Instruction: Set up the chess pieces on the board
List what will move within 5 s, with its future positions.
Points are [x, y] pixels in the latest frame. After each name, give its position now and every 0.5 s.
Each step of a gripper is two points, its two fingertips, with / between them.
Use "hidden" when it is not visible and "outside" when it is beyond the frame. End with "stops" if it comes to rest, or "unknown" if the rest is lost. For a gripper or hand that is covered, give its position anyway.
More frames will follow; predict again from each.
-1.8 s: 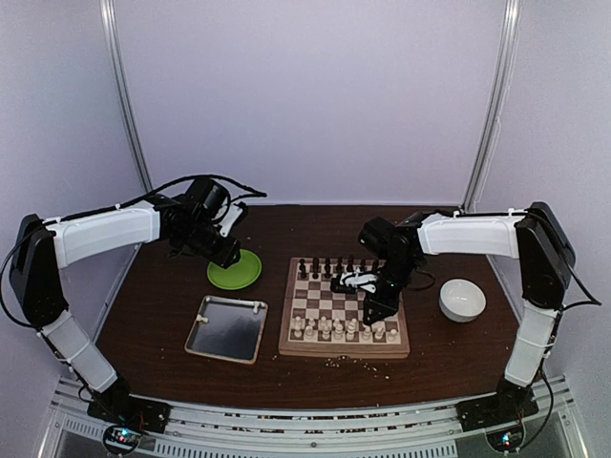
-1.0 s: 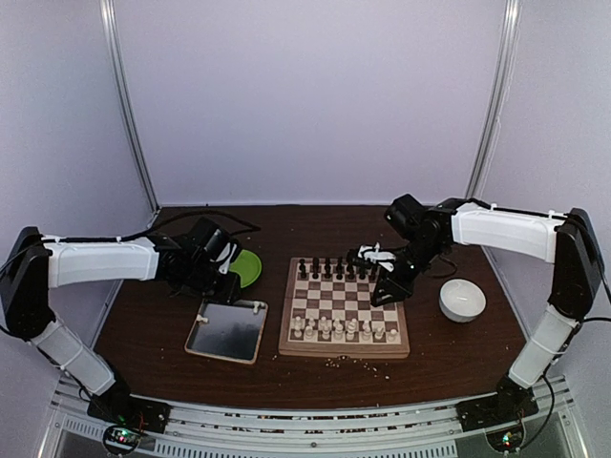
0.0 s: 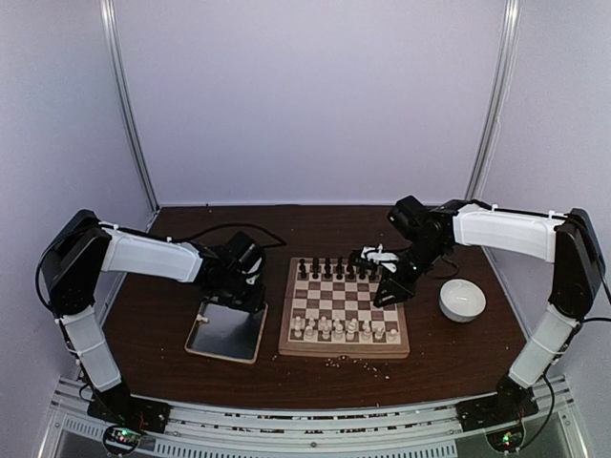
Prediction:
white chess pawn: hidden hidden hidden hidden [301, 283] [305, 291] hidden hidden [326, 282] [307, 289] [262, 291]
robot's left gripper: [252, 304]/[261, 306] [251, 307]/[259, 308] [253, 309]/[258, 310] [251, 301]/[253, 303] [292, 290]/[293, 291] [302, 296]/[302, 297] [301, 303]/[301, 303] [301, 305]/[302, 305] [290, 281]/[292, 284] [311, 232]/[318, 245] [279, 240]/[291, 249]
robot's right gripper: [376, 304]/[378, 297] [377, 304]/[379, 297] [377, 304]/[379, 297] [375, 305]/[377, 298] [353, 291]/[349, 274] [324, 298]/[317, 277] [311, 308]/[304, 291] [309, 302]/[306, 295] [330, 290]/[329, 284] [339, 255]/[339, 252] [349, 252]/[349, 249]

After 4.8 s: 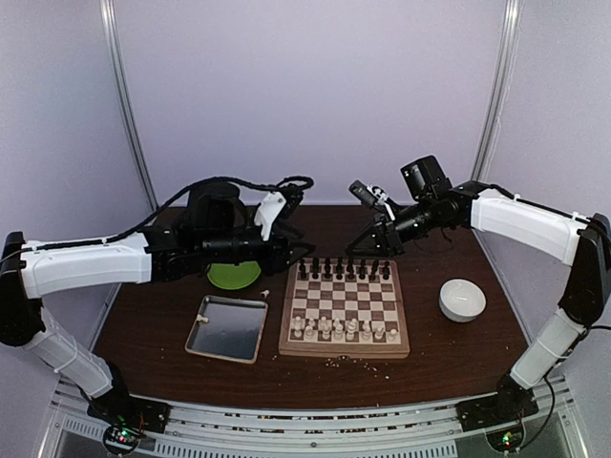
white chess pawn: [264, 293] [257, 288] [255, 287] [255, 287] hidden hidden [245, 296] [243, 297] [243, 297] hidden hidden
robot's left gripper: [303, 234]/[312, 247] [253, 259]/[264, 265] [254, 275]/[264, 281] [257, 278]/[266, 286] [259, 281]/[267, 289] [254, 286]/[262, 294] [246, 291]/[255, 300] [240, 293]/[248, 303] [244, 289]/[251, 299] [246, 287]/[253, 299] [246, 294]/[251, 304]
robot's right gripper: [347, 252]/[347, 249] [349, 252]/[350, 249] [354, 254]/[355, 251] [357, 252]/[357, 249] stops

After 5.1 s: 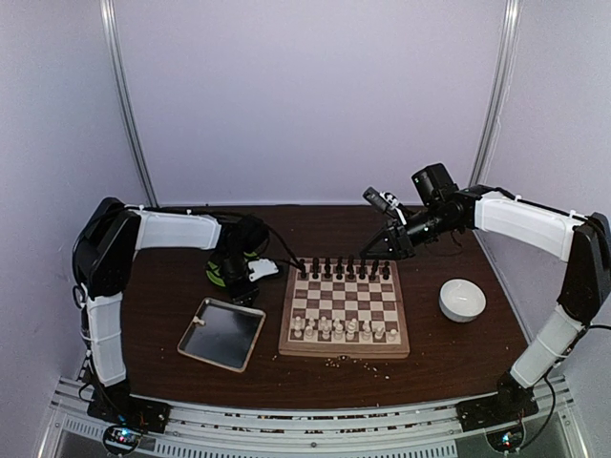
white chess pawn: hidden hidden hidden hidden hidden hidden hidden hidden [309, 272] [329, 269] [332, 273]
robot's left gripper: [244, 296]/[248, 306] [244, 297]/[249, 306] [246, 301]/[249, 304] [243, 298]/[249, 304] [244, 298]/[254, 304] [245, 298]/[253, 301] [243, 299]/[248, 301] [244, 296]/[248, 299] [309, 278]/[312, 281] [325, 274]/[328, 278] [329, 278]/[332, 282]
robot's right gripper: [361, 255]/[362, 252] [362, 256]/[363, 254] [363, 256]/[363, 254] [363, 256]/[363, 254] [363, 256]/[363, 254] [362, 257]/[362, 255] [362, 258]/[362, 255] [361, 250]/[362, 247] [352, 255]/[353, 254] [337, 274]/[338, 275] [330, 267]/[331, 269]

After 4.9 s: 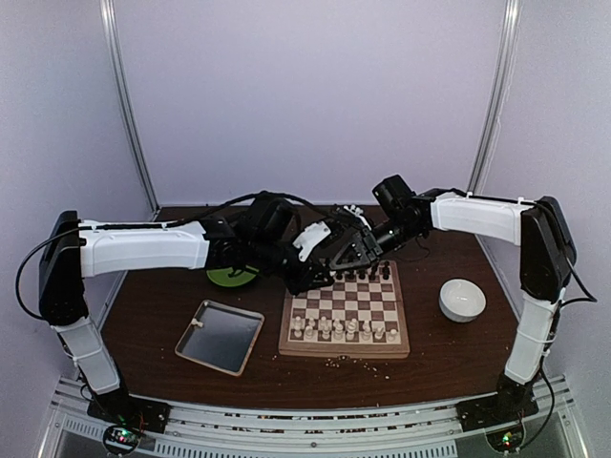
white chess pawn: [332, 273] [332, 274] [333, 274] [338, 274] [346, 274] [375, 298] [382, 312] [381, 321] stops
robot's left gripper: [329, 278]/[332, 282] [329, 278]/[332, 282] [330, 277]/[333, 280] [328, 275]/[331, 279] [315, 270]/[327, 284] [280, 252]/[302, 270] [276, 251]/[299, 267] [274, 252]/[297, 268] [272, 256]/[295, 272] [273, 257]/[295, 273] [257, 262]/[279, 276]
robot's right gripper: [331, 268]/[332, 270] [328, 268]/[329, 270] [328, 269]/[330, 271] [330, 270]/[331, 271] [342, 269]/[343, 269] [378, 295]/[378, 293] [382, 308]/[382, 306] [380, 322]/[380, 319] [379, 325]/[379, 322] [376, 322]/[376, 318] [375, 303]/[376, 294]

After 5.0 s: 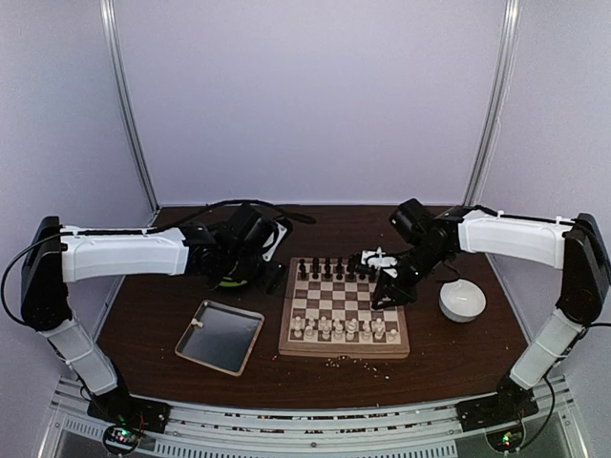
robot's left gripper: [261, 261]/[283, 276] [201, 300]/[220, 314] [198, 299]/[204, 319] [200, 314]/[202, 329] [197, 318]/[198, 327] [208, 315]/[209, 318] [239, 279]/[241, 281] [279, 275]/[281, 277] [299, 283]/[302, 285] [300, 293]/[305, 296] [283, 272]/[294, 282]
robot's right gripper: [374, 307]/[375, 298] [377, 293]/[378, 284] [378, 296]/[379, 287] [379, 296]/[379, 288] [379, 297]/[380, 290] [380, 297]/[380, 291] [378, 301]/[379, 295] [377, 303]/[378, 297] [376, 303]/[377, 298] [376, 304]/[377, 298] [366, 286]/[367, 279]

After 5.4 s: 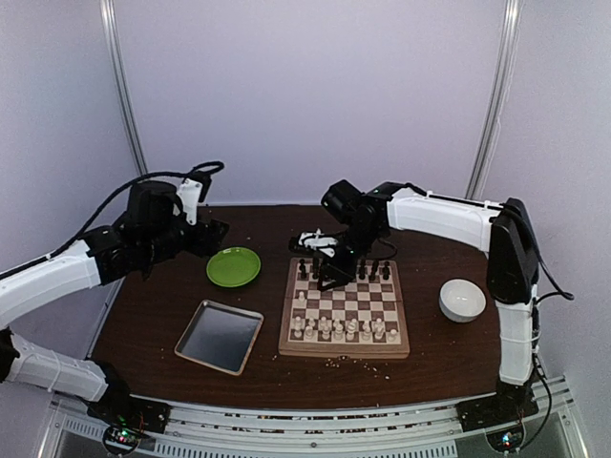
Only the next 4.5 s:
white chess pawn: [302, 297] hidden [303, 296] [306, 298] [342, 295] [387, 311] [390, 318] [390, 323] stops
robot's left gripper: [201, 218]/[228, 227] [162, 228]/[190, 234] [164, 229]/[192, 235] [169, 233]/[197, 239] [171, 234]/[198, 241] [185, 208]/[212, 217] [186, 213]/[211, 224] stops
robot's right gripper: [321, 288]/[324, 278] [303, 297]/[306, 287] [301, 294]/[303, 288] [302, 294]/[303, 291] [336, 283]/[337, 281] [387, 308]/[388, 305] [390, 315]/[391, 313] [390, 318]/[391, 316] [390, 324]/[392, 318] [401, 283]/[404, 274]

